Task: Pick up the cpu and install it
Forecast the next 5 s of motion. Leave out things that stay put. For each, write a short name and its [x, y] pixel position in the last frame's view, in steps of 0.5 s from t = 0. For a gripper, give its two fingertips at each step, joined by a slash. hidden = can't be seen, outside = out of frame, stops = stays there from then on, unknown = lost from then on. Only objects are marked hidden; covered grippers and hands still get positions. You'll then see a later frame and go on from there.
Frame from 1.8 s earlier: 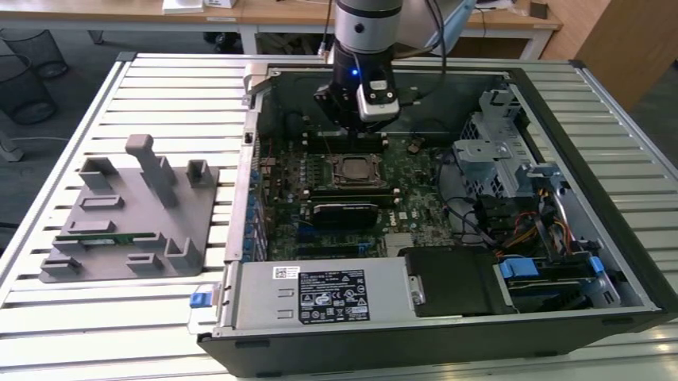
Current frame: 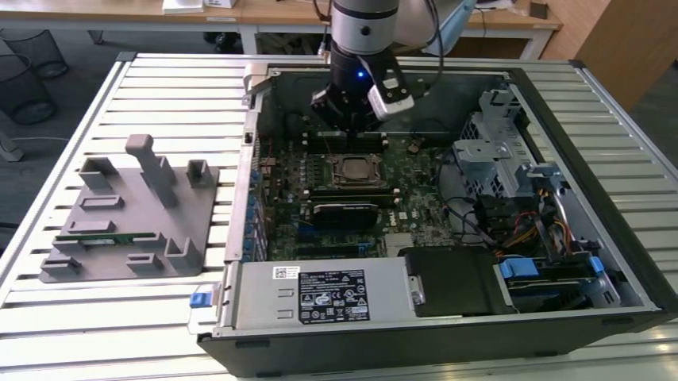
gripper: [349, 153]/[349, 153] [346, 153]/[345, 153] [335, 153]/[334, 153] [330, 153]/[329, 153] [327, 154]/[327, 154] [321, 153]/[321, 153] [317, 151]/[316, 151] [314, 147]/[314, 147] [312, 144]/[312, 144] stops

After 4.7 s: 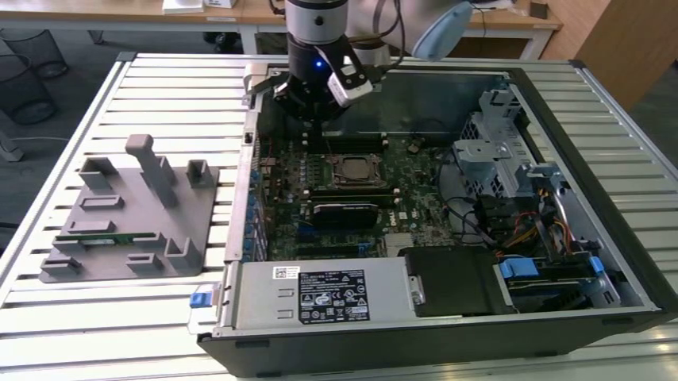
metal CPU socket lever: [327, 147] [328, 146] [331, 146] [339, 147] [346, 147] stops
gripper: [316, 143]/[315, 143] [318, 143]/[317, 143] [323, 143]/[322, 143] [329, 143]/[329, 143] [330, 143]/[330, 143] [331, 142]/[330, 142] [333, 143]/[333, 143] [338, 144]/[337, 144] [343, 146]/[342, 146] stops

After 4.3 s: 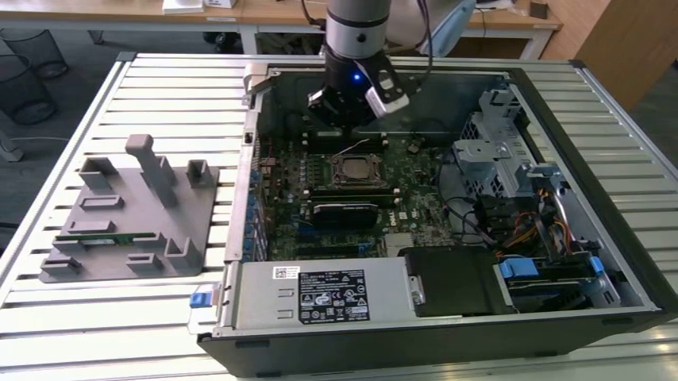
gripper: [344, 146]/[343, 146] [346, 147]/[345, 147] [348, 148]/[348, 148] [350, 148]/[350, 148] [352, 148]/[351, 148] [353, 149]/[353, 149] [355, 149]/[355, 149] [356, 150]/[356, 150] stops

